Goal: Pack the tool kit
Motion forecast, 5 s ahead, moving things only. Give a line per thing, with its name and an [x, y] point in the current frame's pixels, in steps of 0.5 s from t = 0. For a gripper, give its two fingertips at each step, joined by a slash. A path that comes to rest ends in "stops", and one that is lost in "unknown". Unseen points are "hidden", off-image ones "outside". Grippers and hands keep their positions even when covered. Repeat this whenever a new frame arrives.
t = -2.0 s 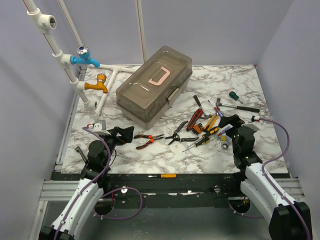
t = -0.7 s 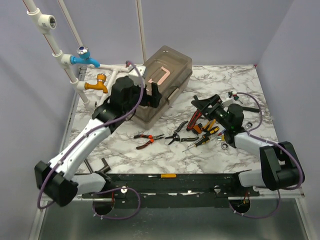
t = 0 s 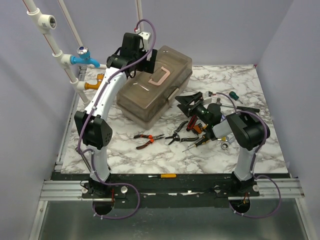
translucent brown toolbox with pink handle: [154, 86] [154, 86] [155, 87] [158, 89] [158, 91] [161, 91] [163, 93] stops
robot's left gripper: [136, 63]/[153, 67] [136, 69]/[152, 73] [139, 72]/[153, 74] [143, 75]/[158, 77] [142, 78]/[157, 80] [144, 79]/[159, 82] [146, 83]/[162, 87] [150, 79]/[166, 83] [151, 78]/[167, 82] [153, 78]/[169, 84] [153, 78]/[169, 83]
robot's right gripper: [176, 97]/[178, 105] [172, 93]/[174, 101] [172, 92]/[173, 100] [177, 97]/[177, 102] [179, 96]/[182, 102] [182, 92]/[188, 101] [188, 95]/[190, 105] [187, 93]/[186, 101] [187, 92]/[191, 101] [189, 92]/[196, 101] [186, 92]/[189, 100]

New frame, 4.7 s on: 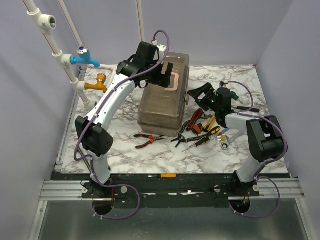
robot's left gripper: [153, 78]/[169, 83] [153, 78]/[169, 83] [153, 78]/[169, 84] [146, 80]/[162, 84] [144, 80]/[161, 83] [144, 79]/[161, 82] [143, 78]/[160, 82] [147, 79]/[162, 83] [164, 77]/[176, 81] [170, 84]/[180, 86] [172, 83]/[176, 82]
robot's right gripper: [188, 92]/[196, 100] [185, 91]/[187, 100] [186, 91]/[185, 101] [185, 96]/[185, 105] [186, 91]/[183, 101] [185, 94]/[184, 102] [189, 99]/[189, 109] [193, 90]/[198, 99] [198, 87]/[206, 95] [199, 88]/[208, 96] [196, 79]/[198, 81]

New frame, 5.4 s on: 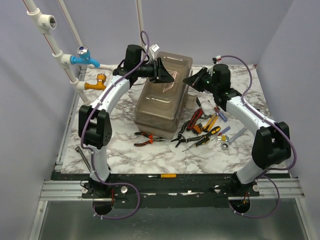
translucent brown toolbox with pink handle: [163, 94] [163, 94] [163, 94] [163, 94] [164, 95] [164, 96] [163, 94] [162, 93] [163, 93] [173, 94] [183, 97]
black wire-stripper pliers: [185, 136] [185, 136] [185, 136] [185, 136] [185, 136] [185, 136] [185, 136] [185, 136] [186, 136] [192, 138] [201, 139]
large yellow and black screwdriver: [206, 136] [206, 136] [206, 136] [206, 136] [206, 136] [206, 136] [206, 136] [206, 136] [207, 136] [211, 137] [219, 139]
small black and yellow screwdriver: [197, 145] [197, 145] [197, 145] [197, 145] [197, 145] [197, 145] [197, 145] [197, 145] [197, 145] [201, 150] [209, 160]
red and black utility knife: [194, 119] [194, 119] [194, 119] [194, 119] [194, 119] [194, 119] [194, 119] [194, 119] [194, 119] [198, 120] [205, 122]
hex key set in orange holder: [198, 129] [198, 129] [198, 129] [198, 129] [198, 129] [198, 129] [198, 129] [198, 129] [198, 129] [202, 130] [211, 132]
yellow utility knife: [210, 122] [210, 122] [210, 122] [210, 122] [210, 122] [210, 122] [210, 122] [210, 122] [210, 122] [213, 123] [220, 125]
blue and red screwdriver: [221, 133] [221, 133] [221, 133] [221, 133] [221, 133] [221, 133] [221, 133] [221, 133] [221, 133] [223, 133] [228, 132]
small hex key set in yellow holder: [222, 138] [222, 138] [222, 138] [222, 138] [222, 138] [222, 138] [222, 138] [222, 138] [222, 138] [224, 137] [229, 137]
small black-handled hammer: [202, 108] [202, 108] [202, 108] [202, 108] [202, 108] [202, 108] [202, 108] [202, 108] [202, 108] [206, 108] [213, 108]
robot's left gripper: [171, 80]/[174, 79] [171, 77]/[173, 76] [158, 74]/[171, 75] [158, 78]/[168, 78] [165, 78]/[166, 78] [162, 75]/[163, 76] [156, 71]/[157, 71] [153, 69]/[154, 69] [151, 68]/[151, 68] [164, 71]/[165, 71] [174, 74]/[174, 74]
robot's right gripper: [185, 80]/[185, 81] [172, 81]/[172, 82] [166, 80]/[166, 80] [184, 83]/[184, 83] [200, 89]/[201, 89] [198, 96]/[206, 101] [191, 92]/[199, 97] [191, 89]/[196, 93] [196, 91]/[196, 91] [206, 93]/[206, 93] [214, 94]/[214, 94]

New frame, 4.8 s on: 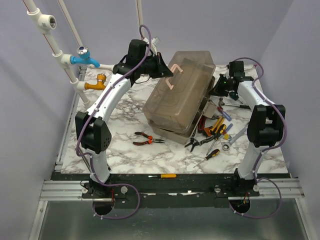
translucent brown toolbox with pink handle: [180, 96] [186, 97] [183, 97] [182, 97] [182, 97] [182, 97] [181, 97] [179, 96] stops
black wire-stripper pliers: [198, 139] [206, 140] stops
large yellow and black screwdriver: [217, 139] [223, 140] stops
hex key set in orange holder: [208, 131] [215, 133] stops
yellow utility knife: [218, 125] [224, 126] stops
blue and red screwdriver: [226, 132] [233, 132] stops
small hex key set in yellow holder: [226, 136] [234, 137] stops
robot's left gripper: [171, 73]/[171, 73] [177, 74]/[177, 74] [169, 72]/[170, 72] [169, 72]/[169, 72] [168, 72]/[169, 72] [168, 72]/[169, 72] [158, 66]/[169, 63] [164, 69]/[180, 77] [176, 81]/[190, 95] [175, 83]/[188, 96] [175, 87]/[180, 92]
robot's right gripper: [212, 94]/[212, 94] [218, 91]/[221, 93] [222, 80]/[230, 86] [210, 86]/[213, 94] [211, 81]/[214, 88] [202, 85]/[204, 89] [201, 84]/[203, 88] [196, 78]/[198, 81] [192, 75]/[193, 78] [189, 73]/[190, 76] [189, 68]/[191, 74]

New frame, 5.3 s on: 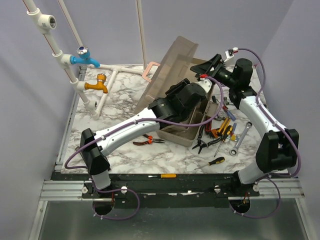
translucent brown toolbox with pink handle: [177, 94] [177, 94] [176, 94] [175, 95] [174, 95] [171, 96] [171, 96] [173, 96] [174, 97] [172, 97] [170, 97]
robot's left gripper: [172, 87]/[176, 91] [171, 86]/[174, 89] [164, 84]/[167, 87] [139, 82]/[139, 82] [134, 85]/[134, 85] [126, 89]/[127, 89] [128, 88]/[129, 88] [130, 88]/[130, 88] [128, 89]/[136, 90] [127, 85]/[141, 88] [128, 87]/[143, 89]
robot's right gripper: [192, 68]/[196, 75] [211, 72]/[221, 80] [211, 90]/[217, 94] [214, 91]/[215, 92] [216, 91]/[216, 91] [216, 90]/[217, 90] [220, 92]/[220, 92] [220, 91]/[221, 91] [220, 91]/[221, 91] [219, 91]/[220, 91] [217, 91]/[217, 91]

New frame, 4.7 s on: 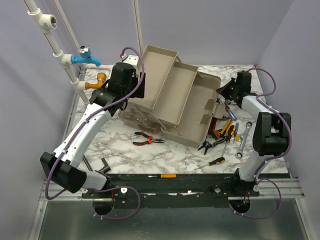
large yellow and black screwdriver: [228, 140] [228, 140] [228, 140] [228, 140] [228, 140] [228, 139] [230, 128] [224, 104] [211, 97] [211, 99] [211, 100]
robot's left gripper: [127, 86]/[142, 88] [130, 87]/[145, 89] [138, 102]/[153, 106] [142, 125]/[158, 133] [144, 133]/[157, 145] [144, 134]/[156, 147] [144, 134]/[156, 148] [150, 133]/[161, 147] [183, 110]/[194, 122] [206, 105]/[213, 113] [212, 107]/[213, 108]
robot's right gripper: [218, 91]/[218, 92] [216, 90]/[216, 91] [218, 86]/[228, 96] [233, 110]/[244, 121] [229, 129]/[236, 136] [231, 129]/[234, 132] [237, 120]/[240, 123] [229, 98]/[232, 99] [214, 90]/[215, 90] [214, 92]/[214, 91] [214, 94]/[214, 93]

